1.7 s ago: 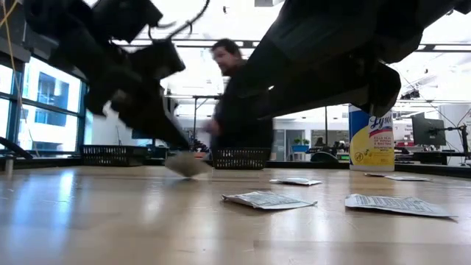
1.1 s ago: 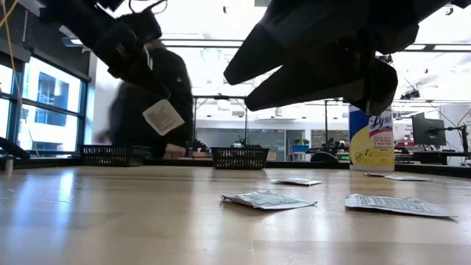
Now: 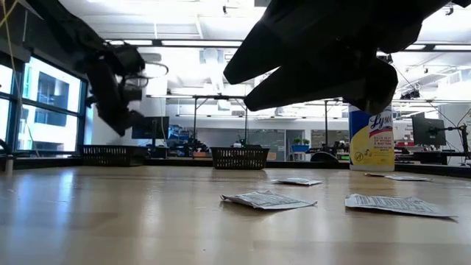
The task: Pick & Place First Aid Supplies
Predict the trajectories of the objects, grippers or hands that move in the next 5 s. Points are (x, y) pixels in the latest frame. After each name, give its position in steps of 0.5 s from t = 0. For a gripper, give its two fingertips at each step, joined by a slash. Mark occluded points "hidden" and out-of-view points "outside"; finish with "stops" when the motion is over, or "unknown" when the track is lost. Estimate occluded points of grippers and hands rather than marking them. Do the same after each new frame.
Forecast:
white printed packet: (296, 181) (296, 181) (296, 181) (296, 181) (296, 181) (296, 181) (296, 181) (294, 181) (292, 180) (290, 179) (280, 162)
robot's left gripper: (123, 134)/(123, 134) (119, 143)/(119, 143) (123, 136)/(128, 138) (121, 137)/(129, 138) (122, 135)/(132, 135) (142, 131)/(150, 130) (165, 129)/(171, 124) (162, 124)/(167, 120) (162, 123)/(167, 120) (169, 115)/(174, 112) (185, 96)/(185, 92)
robot's right gripper: (229, 82)/(247, 105) (229, 84)/(246, 108) (219, 59)/(225, 68) (231, 100)/(234, 99) (229, 95)/(233, 95) (216, 73)/(222, 79) (257, 130)/(265, 130) (300, 184)/(308, 181) (291, 182)/(298, 177) (304, 200)/(309, 195) (299, 194)/(300, 194)

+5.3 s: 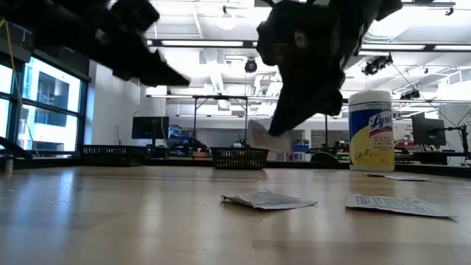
white printed packet: (269, 138) (265, 98) (261, 58) (244, 35) (199, 38) (146, 56) (114, 100) (116, 129) hidden hidden hidden
robot's left gripper: (189, 84)/(183, 80) (224, 47)/(207, 41) (274, 28)/(256, 21) (266, 38)/(266, 37) (207, 32)/(207, 32) (147, 58)/(147, 58) (119, 104)/(119, 104) (116, 136)/(116, 136) (108, 149)/(110, 150) (132, 135)/(140, 136) (148, 116)/(154, 112)
robot's right gripper: (274, 140)/(274, 140) (281, 56)/(281, 56) (272, 10)/(272, 10) (262, 19)/(263, 20) outside outside outside outside outside outside (273, 97)/(274, 109)

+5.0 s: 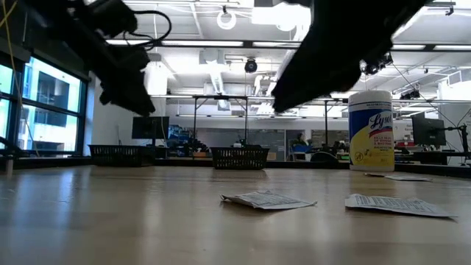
white printed packet: (397, 205) (397, 205) (397, 203) (394, 201) (369, 175) (329, 136) (302, 126) (275, 116) (253, 118) (190, 118) (134, 129)
robot's left gripper: (148, 116)/(154, 112) (157, 113)/(159, 107) (157, 113)/(159, 108) (158, 113)/(159, 107) (163, 107)/(165, 101) (190, 99)/(187, 85) (261, 108)/(265, 80) (264, 116)/(268, 101) (261, 116)/(261, 116) (195, 119)/(195, 118) (129, 123)/(129, 123)
robot's right gripper: (273, 97)/(274, 109) (346, 158)/(337, 159) (363, 206)/(350, 200) (360, 221)/(353, 216) (342, 190)/(341, 190) (296, 115)/(296, 115) (277, 104)/(277, 104) (265, 90)/(265, 90) (258, 80)/(259, 80) (274, 21)/(278, 34) (276, 17)/(281, 31)

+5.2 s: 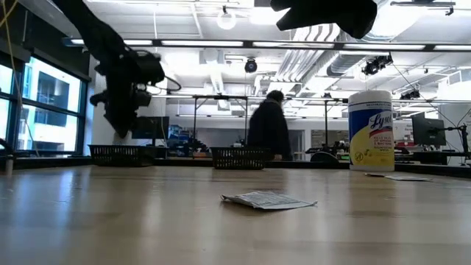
crinkled white printed packet: (268, 200) (268, 200) (268, 200) (268, 200) (268, 200) (268, 200) (278, 201) (297, 200) (319, 199) (344, 197) (344, 197)
robot's left gripper: (123, 136)/(123, 136) (125, 148)/(126, 149) (119, 129)/(127, 134) (140, 102)/(149, 98) (150, 82)/(146, 69) (145, 70)/(137, 58) stops
robot's right gripper: (272, 11)/(278, 27) (272, 5)/(278, 24) (271, 5)/(277, 22) (234, 1)/(242, 19) (166, 42)/(180, 60) (222, 164)/(229, 163) (309, 211)/(305, 201) (260, 155)/(263, 157) (371, 209)/(360, 199) (334, 150)/(341, 151) (321, 183)/(331, 184)

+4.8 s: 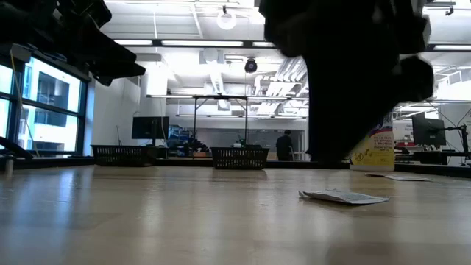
crinkled white printed packet: (344, 197) (344, 197) (344, 195) (366, 194) (371, 194) (365, 190) (334, 166) (303, 142) (218, 91) (188, 75) (173, 88)
robot's left gripper: (144, 71)/(136, 59) (144, 72)/(136, 60) (142, 73)/(132, 61) (142, 73)/(132, 61) (142, 73)/(132, 61) (142, 73)/(132, 61) (142, 61)/(126, 47) (154, 42)/(127, 34) (189, 35)/(159, 26) (196, 61)/(178, 58) (183, 89)/(182, 89)
robot's right gripper: (316, 161)/(327, 164) (313, 183)/(323, 184) (322, 210)/(331, 208) (379, 172)/(384, 168) (373, 196)/(376, 191) (384, 203)/(386, 197) (378, 198)/(378, 197) (317, 122)/(317, 122) (225, 62)/(225, 62) (199, 55)/(199, 55) (197, 30)/(201, 36)

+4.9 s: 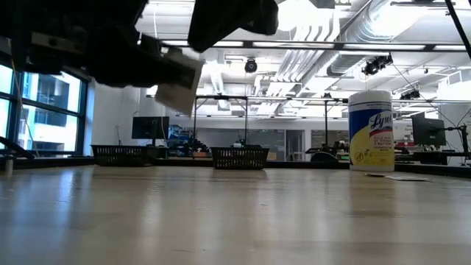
crinkled white printed packet: (180, 82) (148, 113) (131, 135) hidden hidden hidden hidden hidden hidden hidden hidden
robot's left gripper: (184, 75)/(183, 75) (153, 111)/(153, 111) (134, 132)/(134, 132) (131, 151)/(132, 152) (130, 149)/(135, 152) (137, 136)/(146, 138) (127, 159)/(139, 159) (135, 143)/(146, 142) (147, 102)/(155, 98) (170, 104)/(170, 98) (173, 94)/(170, 89)
robot's right gripper: (196, 48)/(198, 50) outside/(229, 8) outside outside outside (286, 3)/(292, 16) (288, 3)/(294, 17) (324, 15)/(327, 23) (434, 94)/(433, 92) outside outside

